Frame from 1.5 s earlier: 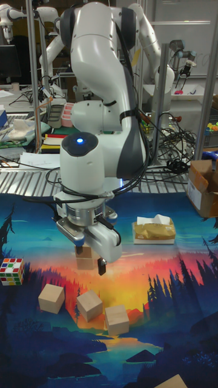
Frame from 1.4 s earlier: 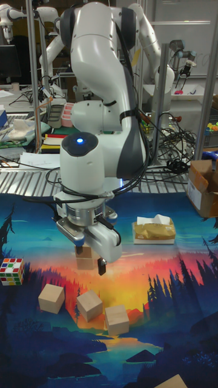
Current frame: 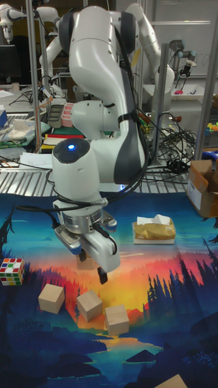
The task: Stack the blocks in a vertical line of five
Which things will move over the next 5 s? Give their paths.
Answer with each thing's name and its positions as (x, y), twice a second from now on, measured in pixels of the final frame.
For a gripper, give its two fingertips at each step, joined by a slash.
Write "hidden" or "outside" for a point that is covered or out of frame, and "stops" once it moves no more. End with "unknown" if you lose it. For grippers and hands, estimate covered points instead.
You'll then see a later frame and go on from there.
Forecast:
robot gripper: (83, 260)/(104, 282) (84, 267)/(105, 290) (84, 272)/(105, 296) (83, 277)/(104, 302) (82, 280)/(103, 305) (82, 282)/(103, 307) (82, 286)/(102, 309) (81, 289)/(102, 312) (80, 290)/(101, 312) (79, 290)/(100, 313) (78, 291)/(99, 313)

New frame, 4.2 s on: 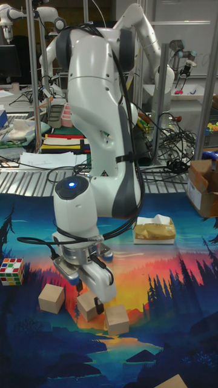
wooden block: (90, 305) (90, 305) (90, 305) (89, 305) (89, 305) (88, 304) (87, 297) (87, 285) (87, 273) (85, 260) (83, 247)
robot gripper: (80, 290)/(100, 312) (79, 290)/(100, 313) (78, 291)/(99, 313) (78, 291)/(98, 313) (79, 292)/(97, 311) (80, 292)/(96, 310) (80, 286)/(96, 301) (79, 275)/(97, 287) (77, 265)/(98, 274) (75, 255)/(97, 261) (72, 245)/(95, 246)

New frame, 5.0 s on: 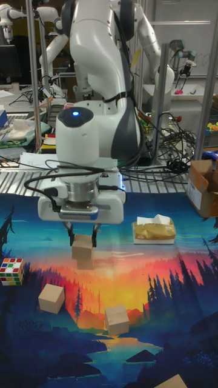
wooden block: (83, 247) (84, 243) (84, 239) (84, 235) (84, 234) (83, 233) (83, 232) (84, 232) stops
robot gripper: (72, 245)/(95, 246) (73, 241)/(95, 242) (74, 237)/(96, 237) (75, 233)/(96, 233) (74, 232)/(95, 232) (74, 231)/(94, 231) (74, 231)/(94, 231) (74, 230)/(94, 230) stops

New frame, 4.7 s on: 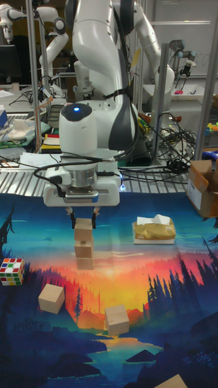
wooden block: (83, 229) (83, 231) (83, 232) (83, 233) stops
robot gripper: (74, 228)/(94, 228) (73, 229)/(94, 229) (73, 230)/(94, 230) (73, 231)/(94, 231) stops

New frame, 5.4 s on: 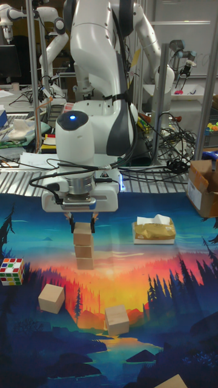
robot gripper: (73, 233)/(93, 232) (71, 233)/(95, 232) (68, 233)/(98, 232) (68, 234)/(100, 235) (71, 236)/(103, 239) (73, 238)/(106, 243) (74, 240)/(107, 246) (75, 241)/(107, 249) (75, 243)/(108, 252) (78, 246)/(110, 255) (81, 249)/(113, 259)

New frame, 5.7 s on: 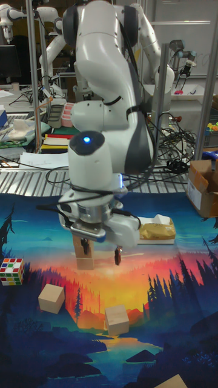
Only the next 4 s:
robot gripper: (86, 253)/(118, 264) (94, 266)/(125, 280) (101, 277)/(130, 295) (106, 285)/(133, 308) (109, 287)/(134, 313) (111, 290)/(133, 318) (113, 293)/(133, 323) (114, 296)/(132, 327) (114, 298)/(132, 330)

